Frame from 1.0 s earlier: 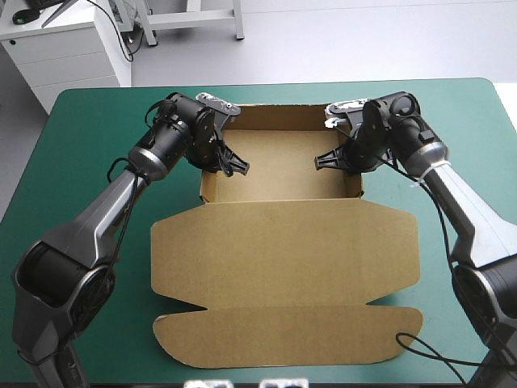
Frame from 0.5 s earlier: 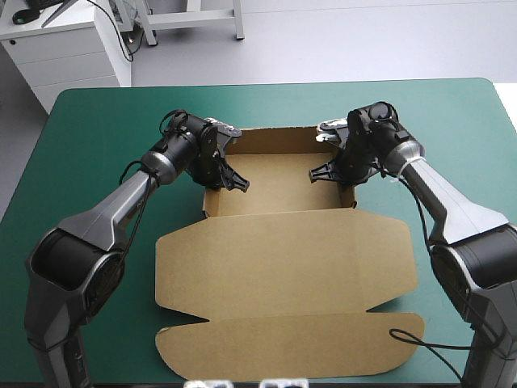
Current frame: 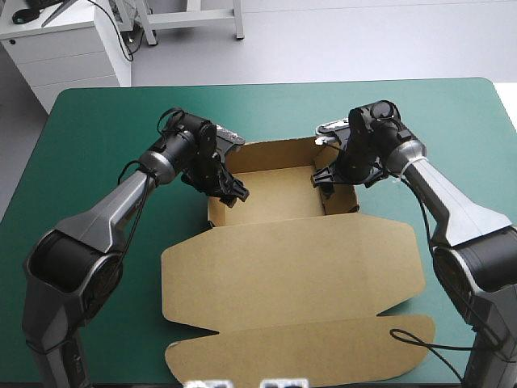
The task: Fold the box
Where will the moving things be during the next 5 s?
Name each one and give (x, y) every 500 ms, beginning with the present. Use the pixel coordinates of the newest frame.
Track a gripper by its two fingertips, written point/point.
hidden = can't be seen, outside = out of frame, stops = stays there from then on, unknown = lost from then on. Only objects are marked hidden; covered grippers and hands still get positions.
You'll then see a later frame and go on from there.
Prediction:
open cardboard box: (292, 268) (292, 268) (292, 268) (292, 268) (293, 267) (314, 254) (382, 224) (434, 210) (440, 210) stops
left gripper: (232, 205)/(205, 192) (181, 241)/(157, 226) (131, 276)/(109, 259) (81, 311)/(61, 292) (95, 334)/(75, 315) (105, 349)/(84, 331) (104, 349)/(83, 331) (103, 348)/(82, 330) (103, 348)/(82, 330) (104, 346)/(82, 329) (106, 343)/(84, 326)
right gripper: (327, 196)/(359, 185) (329, 192)/(360, 182) (330, 189)/(361, 179) (331, 185)/(362, 176) (335, 183)/(350, 179) (359, 172)/(365, 170) (443, 155)/(448, 155) (512, 159)/(515, 162) (509, 156)/(515, 163) (504, 166)/(515, 173) (496, 199)/(515, 200)

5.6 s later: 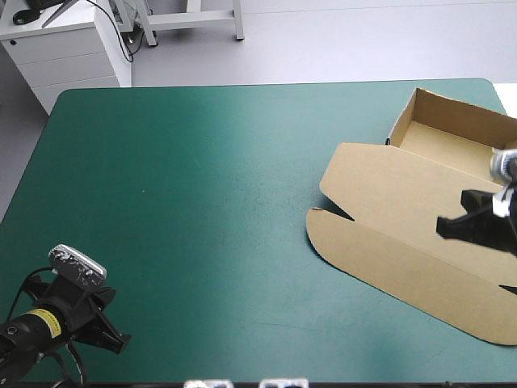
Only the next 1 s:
left gripper: (110, 338)/(86, 322) (110, 355)/(87, 338) (109, 371)/(87, 355)
right gripper: (486, 240)/(515, 234) (464, 296)/(499, 288) (441, 352)/(480, 342)

